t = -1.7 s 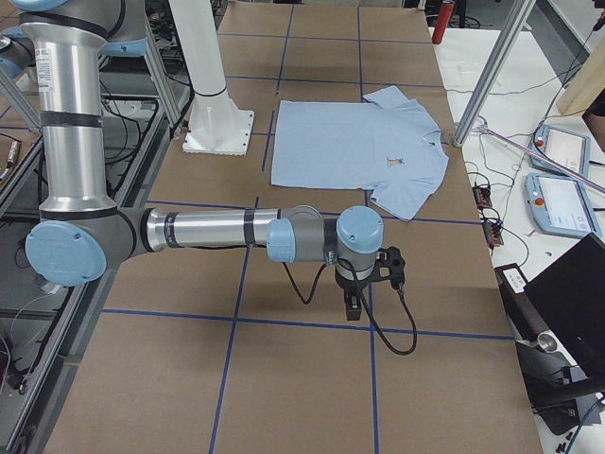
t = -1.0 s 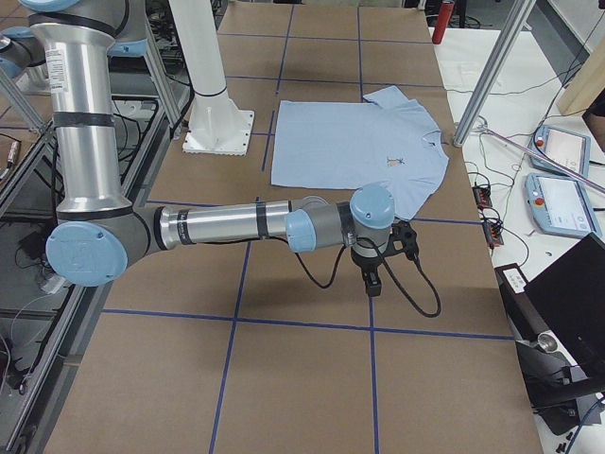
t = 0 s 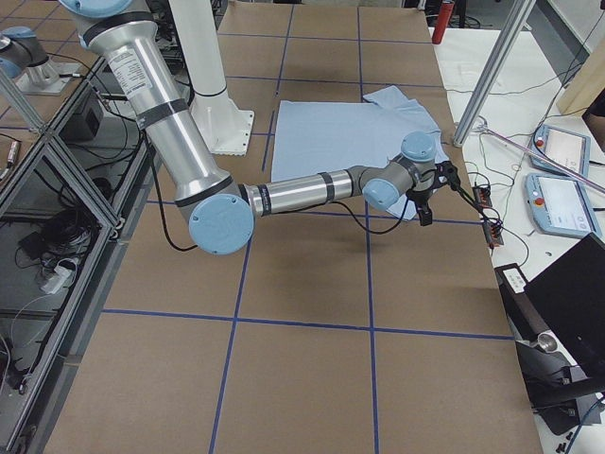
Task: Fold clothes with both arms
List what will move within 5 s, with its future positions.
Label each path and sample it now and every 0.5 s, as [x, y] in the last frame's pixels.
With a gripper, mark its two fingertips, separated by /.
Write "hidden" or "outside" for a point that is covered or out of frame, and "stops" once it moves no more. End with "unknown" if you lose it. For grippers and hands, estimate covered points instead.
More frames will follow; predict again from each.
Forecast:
robot's right gripper: [413, 200]/[423, 223] [417, 199]/[426, 221] [411, 203]/[419, 224] [407, 206]/[413, 224] [405, 209]/[411, 226] [405, 213]/[410, 225] [410, 214]/[410, 214] [416, 182]/[416, 183] [407, 149]/[407, 150] [411, 151]/[412, 154] [414, 135]/[416, 151]

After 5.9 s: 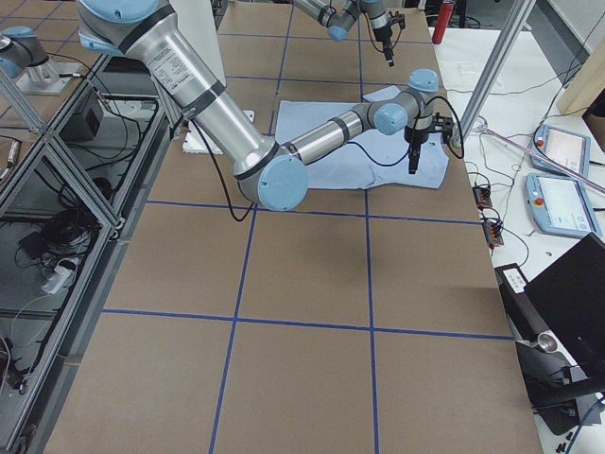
robot's left gripper: [392, 57]/[392, 66] [393, 73]/[394, 84] [396, 77]/[396, 88] [395, 80]/[395, 90] [395, 82]/[395, 90] [395, 86]/[395, 89] [395, 88]/[395, 89] [401, 87]/[401, 88] [398, 112]/[398, 112] [402, 119]/[402, 119] [404, 120]/[404, 121]

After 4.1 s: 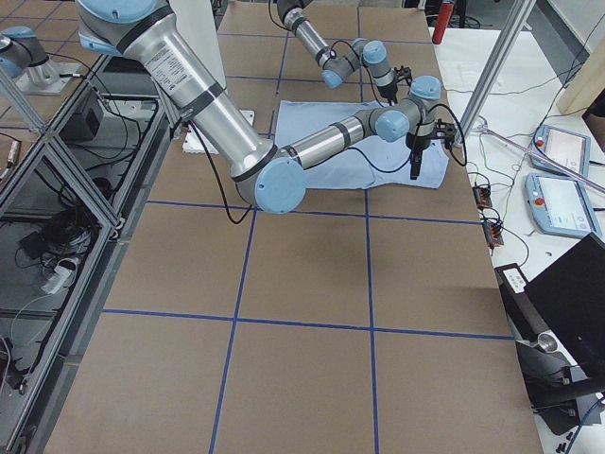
robot's left gripper: [398, 114]/[398, 114] [403, 119]/[403, 120] [404, 119]/[405, 122] [400, 109]/[401, 119] [377, 93]/[375, 103] [359, 75]/[355, 84] [356, 72]/[353, 81] stops
robot's right gripper: [414, 160]/[413, 179] [413, 160]/[413, 179] [413, 163]/[412, 182] [407, 167]/[406, 187] [363, 177]/[360, 198] [312, 178]/[306, 198] [285, 175]/[280, 194] [280, 174]/[276, 193] [279, 171]/[275, 189] [277, 177]/[274, 189] [275, 182]/[274, 183]

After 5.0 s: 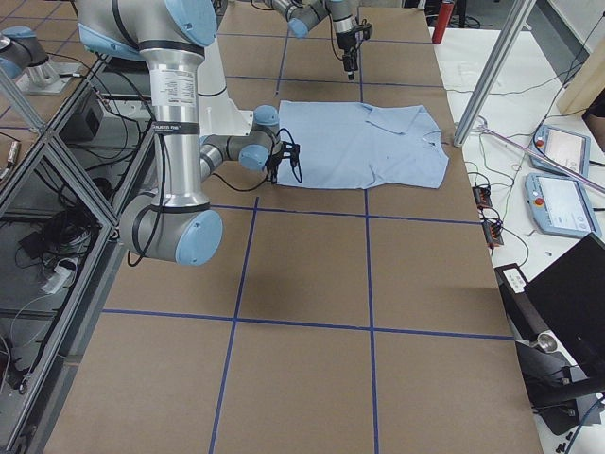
light blue t-shirt: [358, 146] [359, 145] [360, 145] [360, 145] [361, 145] [361, 145] [361, 144] [361, 144] [360, 144] [353, 140] [336, 136]
robot's left gripper: [356, 71]/[352, 79] [346, 75]/[343, 83] [306, 92]/[306, 101] [291, 96]/[292, 106] [287, 96]/[288, 107] [285, 97]/[287, 107] [284, 98]/[285, 108] [283, 103]/[284, 106] [282, 101]/[282, 102] [277, 94]/[277, 94] [261, 79]/[261, 79]
robot's right gripper: [275, 182]/[274, 183] [276, 171]/[276, 172] [282, 163]/[282, 163] [284, 160]/[284, 161] [285, 160]/[285, 160] [286, 159]/[285, 160] [286, 159]/[286, 160] [287, 159]/[287, 160] [287, 159]/[287, 160] [275, 157]/[275, 157] [247, 150]/[247, 151]

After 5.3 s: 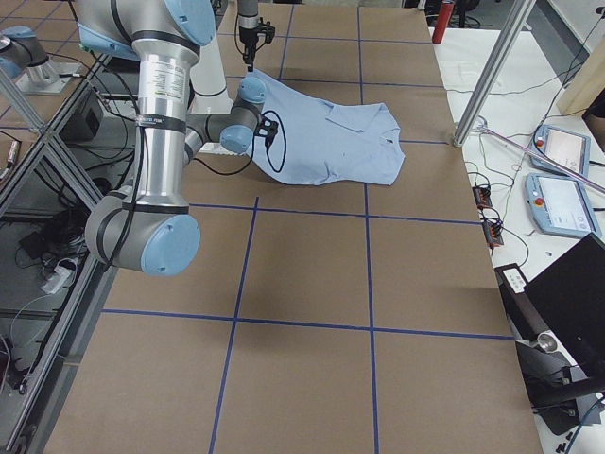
light blue t-shirt: [321, 135] [330, 139] [339, 141] [345, 141] [352, 141] [357, 142] stops
robot's left gripper: [251, 72]/[251, 72] [263, 76]/[263, 76] [304, 82]/[304, 83] [334, 83]/[334, 83] [358, 85]/[358, 85] [372, 89]/[372, 89] [377, 92]/[377, 92] [380, 92]/[380, 93] [381, 93]/[381, 93] [381, 90]/[381, 96] [380, 84]/[380, 95]
robot's right gripper: [239, 150]/[239, 150] [263, 150]/[263, 150] [307, 158]/[307, 158] [347, 159]/[346, 159] [373, 159]/[372, 159] [386, 167]/[386, 167] [389, 174]/[388, 175] [388, 172]/[388, 172] [387, 169]/[387, 170] [390, 161]/[384, 176] [368, 153]/[360, 173]

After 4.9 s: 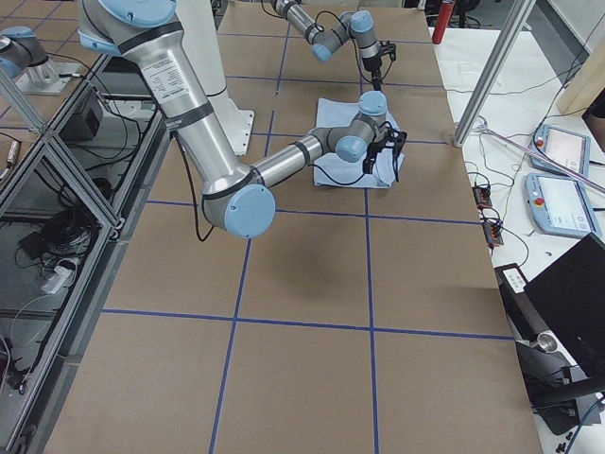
light blue t-shirt: [358, 144] [358, 144] [358, 144] [354, 145] [350, 147] [336, 151] [313, 157] [297, 161] stops
robot's left gripper: [381, 84]/[380, 96] [380, 83]/[380, 94] [380, 83]/[380, 94] [380, 82]/[380, 94] [380, 83]/[380, 94] [379, 84]/[378, 95] [377, 84]/[377, 94] [369, 86]/[369, 95] [329, 96]/[335, 104] [308, 106]/[315, 114] [310, 106]/[317, 114]
robot's right gripper: [379, 153]/[371, 173] [333, 159]/[324, 178] [322, 172]/[314, 189] [322, 178]/[318, 187] [317, 180]/[317, 180] [268, 177]/[268, 177] [226, 165]/[225, 167] [250, 143]/[244, 158] [280, 131]/[272, 151] [288, 132]/[279, 152] [290, 129]/[282, 150]

